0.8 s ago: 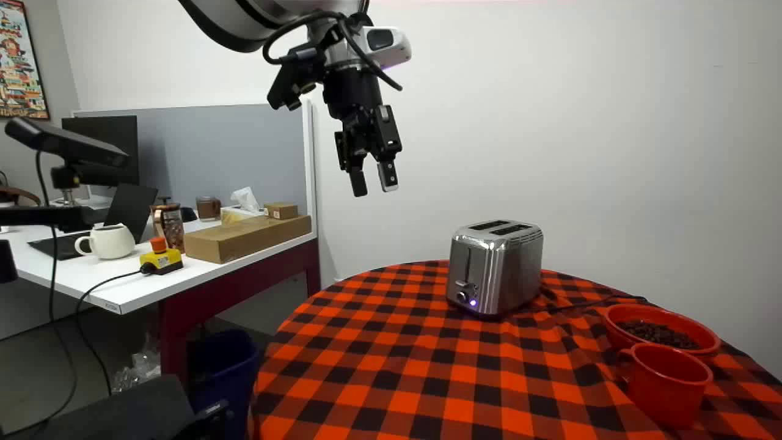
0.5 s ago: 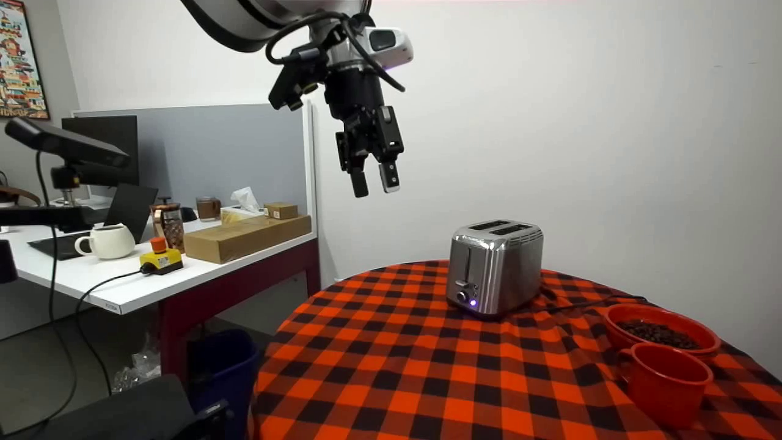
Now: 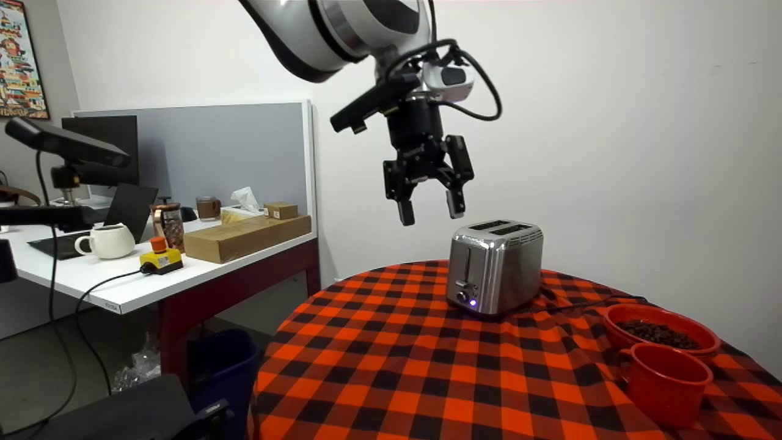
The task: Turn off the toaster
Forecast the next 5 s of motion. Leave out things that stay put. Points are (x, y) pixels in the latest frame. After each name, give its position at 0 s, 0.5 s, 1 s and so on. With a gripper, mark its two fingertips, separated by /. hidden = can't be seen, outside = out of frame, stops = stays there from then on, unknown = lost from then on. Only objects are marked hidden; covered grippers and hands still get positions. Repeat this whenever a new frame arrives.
gripper: (454, 220)/(410, 226) (502, 272)/(454, 274) (505, 303)/(459, 300) (502, 320)/(456, 316) (501, 320)/(457, 315) (497, 317)/(455, 311) (504, 315)/(463, 311) (506, 314)/(467, 308) (508, 313)/(468, 307) (508, 313)/(468, 308) (498, 332)/(457, 323)

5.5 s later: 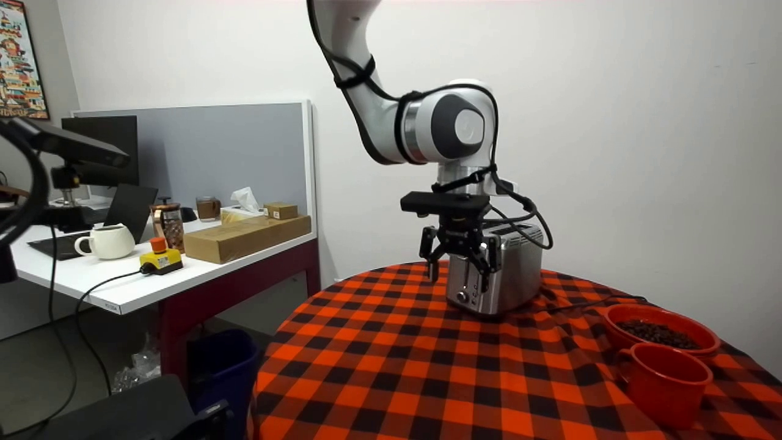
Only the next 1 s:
gripper: (478, 298)/(435, 286) (437, 257)/(397, 240) (424, 246)/(389, 226)

